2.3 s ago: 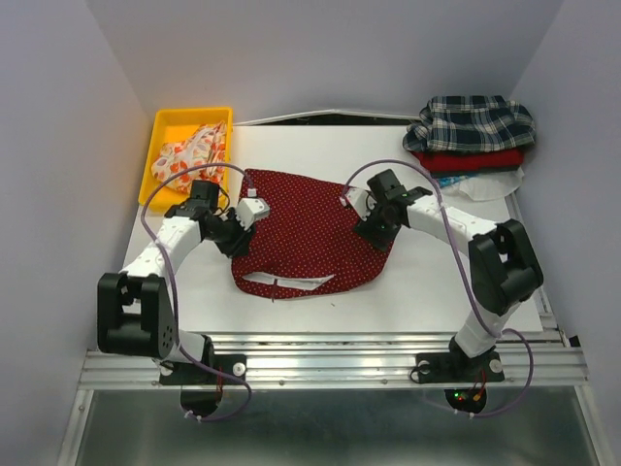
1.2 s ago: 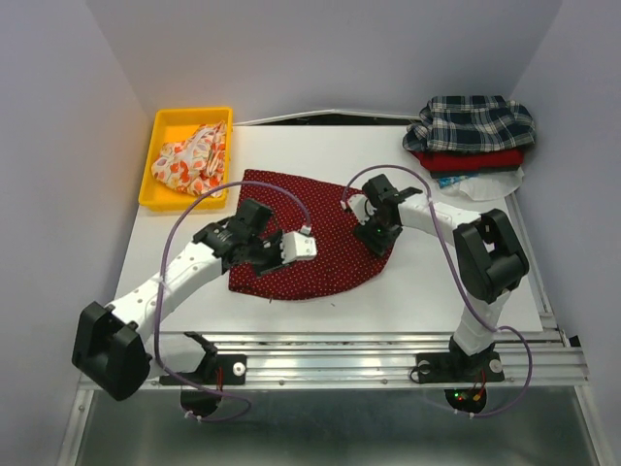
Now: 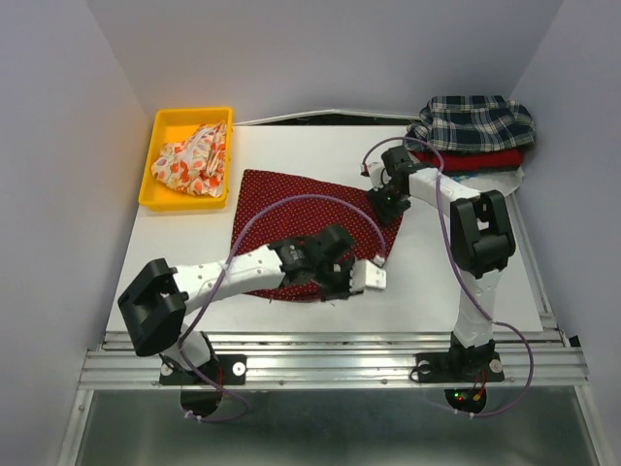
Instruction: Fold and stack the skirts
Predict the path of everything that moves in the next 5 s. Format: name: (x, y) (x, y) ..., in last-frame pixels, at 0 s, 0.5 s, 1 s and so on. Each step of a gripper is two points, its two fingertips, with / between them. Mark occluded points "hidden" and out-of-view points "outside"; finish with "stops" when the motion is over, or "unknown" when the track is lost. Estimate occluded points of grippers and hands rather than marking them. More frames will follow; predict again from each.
red polka-dot skirt: (310, 235) (312, 239) (314, 243) (315, 247) (330, 262) (338, 264) (345, 270) (339, 275) (333, 279) stops
robot's left gripper: (349, 294)/(349, 300) (324, 260)/(326, 265) (346, 281)/(347, 286) (316, 253)/(318, 259) (264, 257)/(268, 261) (303, 223)/(307, 227) (284, 212)/(289, 217) (265, 218)/(270, 221) (260, 203)/(269, 211) stops
robot's right gripper: (383, 224)/(392, 217) (383, 224)/(393, 217) (384, 224)/(394, 217) (389, 228)/(397, 220) (397, 286)/(403, 277) (361, 305)/(365, 295) (373, 248)/(380, 239) (366, 271)/(372, 263) (345, 282)/(354, 269) (377, 205)/(386, 188) (386, 208)/(391, 196)

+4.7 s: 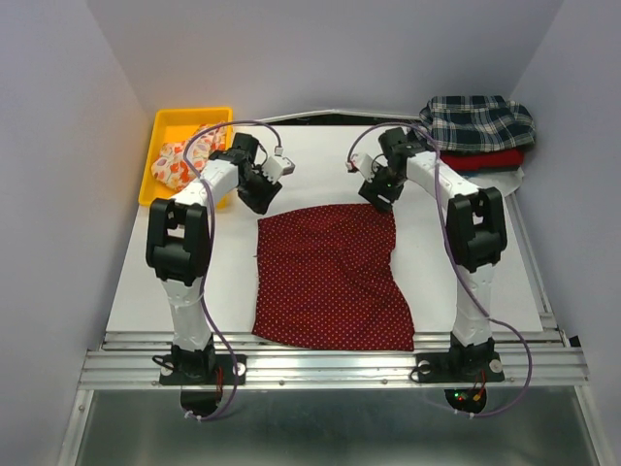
red polka-dot skirt: (331, 281) (332, 279) (333, 277) (332, 262) (325, 226) (320, 242) (321, 248) (320, 249) (321, 258) stops
robot's left gripper: (259, 205)/(266, 213) (258, 208)/(265, 215) (264, 216)/(270, 222) (267, 198)/(267, 198) (259, 162)/(259, 162) (248, 221)/(248, 221) (255, 247)/(255, 247) (248, 231)/(248, 231) (247, 275)/(249, 284) (247, 252)/(251, 265) (252, 278)/(253, 283)
robot's right gripper: (380, 211)/(388, 195) (388, 206)/(390, 201) (389, 203)/(389, 203) (391, 183)/(391, 183) (397, 140)/(397, 140) (385, 219)/(385, 219) (386, 229)/(386, 229) (392, 216)/(392, 216) (391, 271)/(394, 267) (373, 252)/(382, 240) (375, 280)/(381, 275)

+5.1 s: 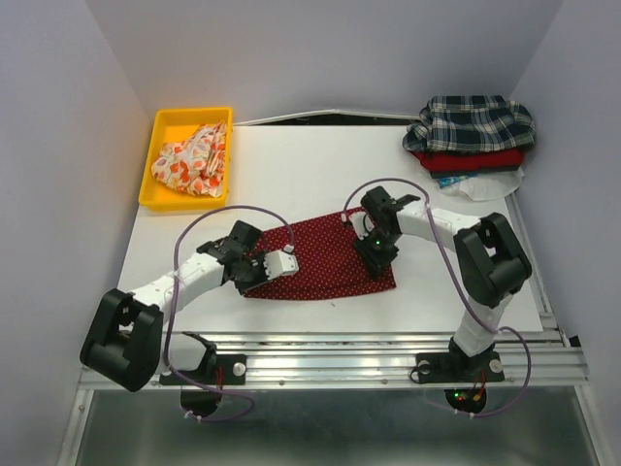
red polka-dot skirt: (321, 259) (314, 249) (309, 242) (309, 242) (309, 242) (307, 244) (316, 251) (325, 248) (327, 244) stops
robot's left gripper: (255, 281)/(256, 286) (287, 223)/(295, 240) (353, 230)/(357, 238) (308, 214)/(311, 217) (242, 228)/(245, 230) (243, 241)/(244, 243) (269, 277)/(269, 277) (273, 252)/(281, 271) (280, 275)/(280, 296) (289, 266)/(292, 288) (285, 264)/(290, 286)
robot's right gripper: (374, 275)/(379, 270) (374, 218)/(386, 211) (392, 246)/(401, 246) (384, 233)/(384, 233) (391, 188)/(397, 188) (385, 234)/(400, 238) (374, 242)/(390, 250) (378, 207)/(381, 208) (377, 204)/(392, 205) (351, 280)/(368, 285) (338, 286)/(342, 288)

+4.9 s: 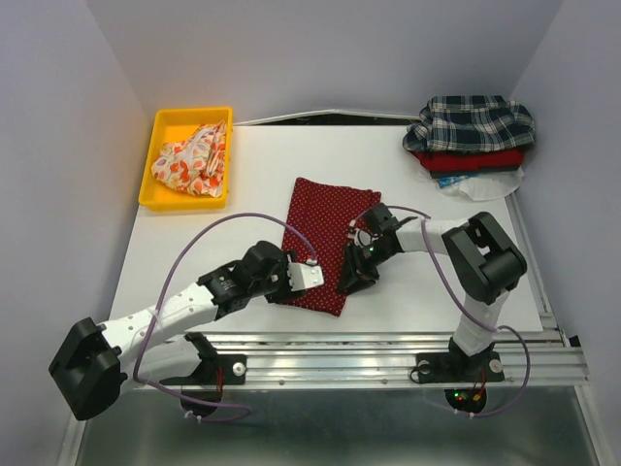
red polka-dot skirt: (327, 244) (330, 236) (330, 236) (326, 227) (326, 225) (326, 224) (327, 229) (329, 246) (330, 261) (325, 272) (319, 278)
robot's left gripper: (285, 264)/(290, 286) (288, 266)/(293, 288) (301, 271)/(305, 294) (315, 272)/(317, 306) (318, 263)/(322, 294) (322, 265)/(327, 289) (320, 279)/(320, 279) (326, 295)/(326, 296) (326, 309)/(326, 311) (327, 277)/(327, 279) (316, 259)/(316, 260)
robot's right gripper: (338, 290)/(345, 293) (353, 264)/(367, 270) (347, 293)/(361, 300) (351, 290)/(351, 290) (345, 279)/(345, 279) (345, 270)/(345, 270) (349, 264)/(357, 272) (367, 180)/(379, 182) (336, 219)/(343, 216) (330, 241)/(334, 238) (328, 256)/(331, 253)

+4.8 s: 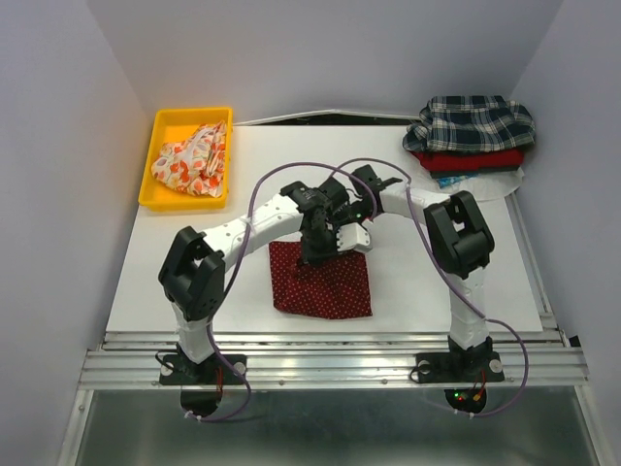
red polka-dot skirt: (320, 278) (318, 278) (320, 272) (326, 260) (329, 254) (326, 251) (322, 248) (322, 248) (322, 248) (321, 247) (318, 244)
robot's left gripper: (318, 265)/(318, 266) (314, 251)/(315, 252) (310, 242)/(311, 257) (296, 188)/(307, 205) (316, 238)/(319, 241) (296, 236)/(296, 236) (267, 155)/(295, 184) (330, 255)/(331, 282) (355, 272)/(355, 282) (356, 276)/(355, 287) (351, 274)/(351, 274)
robot's right gripper: (329, 253)/(332, 250) (327, 257)/(330, 254) (329, 241)/(340, 232) (358, 177)/(376, 167) (350, 244)/(361, 243) (350, 241)/(361, 240) (366, 183)/(395, 176) (383, 235)/(409, 240) (376, 247)/(398, 259) (373, 248)/(393, 262) (371, 250)/(390, 263)

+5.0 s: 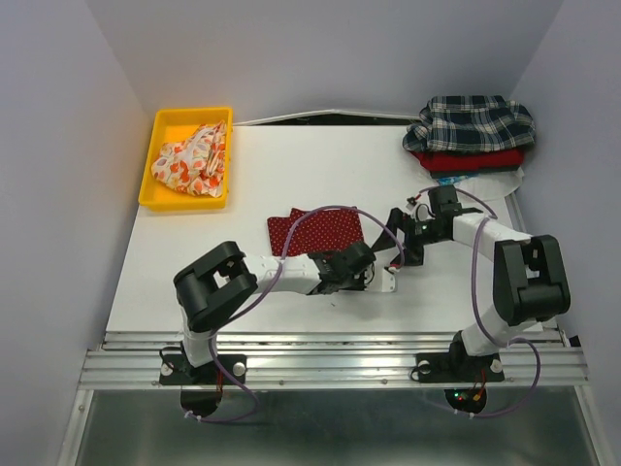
red polka-dot skirt: (318, 244) (326, 248) (327, 251) (329, 250) (339, 229) (378, 187) (396, 170) (399, 156) (420, 126) (447, 116) (461, 117)
robot's left gripper: (351, 274)/(351, 274) (363, 262)/(363, 262) (364, 267)/(364, 267) (366, 266)/(366, 266) (358, 248)/(360, 260) (304, 219)/(310, 231) (296, 224)/(302, 235) (298, 230)/(304, 240) (297, 232)/(302, 243) (296, 234)/(302, 245) (295, 237)/(301, 248)
robot's right gripper: (371, 250)/(390, 263) (363, 251)/(379, 266) (346, 255)/(356, 268) (344, 258)/(349, 262) (354, 241)/(355, 241) (398, 183)/(399, 182) (412, 164)/(413, 164) (414, 150)/(414, 149) (443, 120)/(444, 120) (468, 110)/(469, 110) (488, 123)/(504, 122)

